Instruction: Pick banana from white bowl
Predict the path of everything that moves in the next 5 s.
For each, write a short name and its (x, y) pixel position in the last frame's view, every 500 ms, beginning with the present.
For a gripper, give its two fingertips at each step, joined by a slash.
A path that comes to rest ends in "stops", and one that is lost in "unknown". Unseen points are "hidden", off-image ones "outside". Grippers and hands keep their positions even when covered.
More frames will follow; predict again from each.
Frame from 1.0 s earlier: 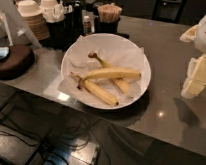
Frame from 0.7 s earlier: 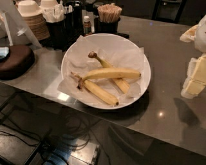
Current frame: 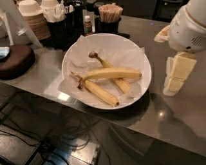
robot gripper: (156, 40)/(169, 93) (137, 39)/(151, 88) (117, 38)/(134, 82) (118, 38)/(129, 81) (118, 39)/(123, 80) (117, 39)/(119, 79) (113, 37)/(115, 78) (112, 38)/(113, 77) (118, 44)/(116, 82) (117, 48)/(115, 82) (114, 56)/(113, 75)

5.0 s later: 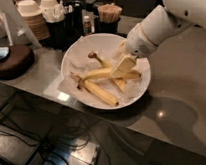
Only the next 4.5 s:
yellow banana: (109, 74) (109, 74) (109, 74) (109, 74) (109, 74) (109, 74) (109, 75) (110, 71) (117, 62) (127, 51)
robot gripper: (114, 56)/(113, 75) (114, 55)/(113, 77) (115, 54)/(113, 79) (115, 53)/(113, 81) (117, 56)/(114, 82) (118, 60)/(114, 82) (119, 64)/(115, 81) (121, 63)/(117, 78) (126, 54)/(124, 69) (138, 43)/(136, 61)

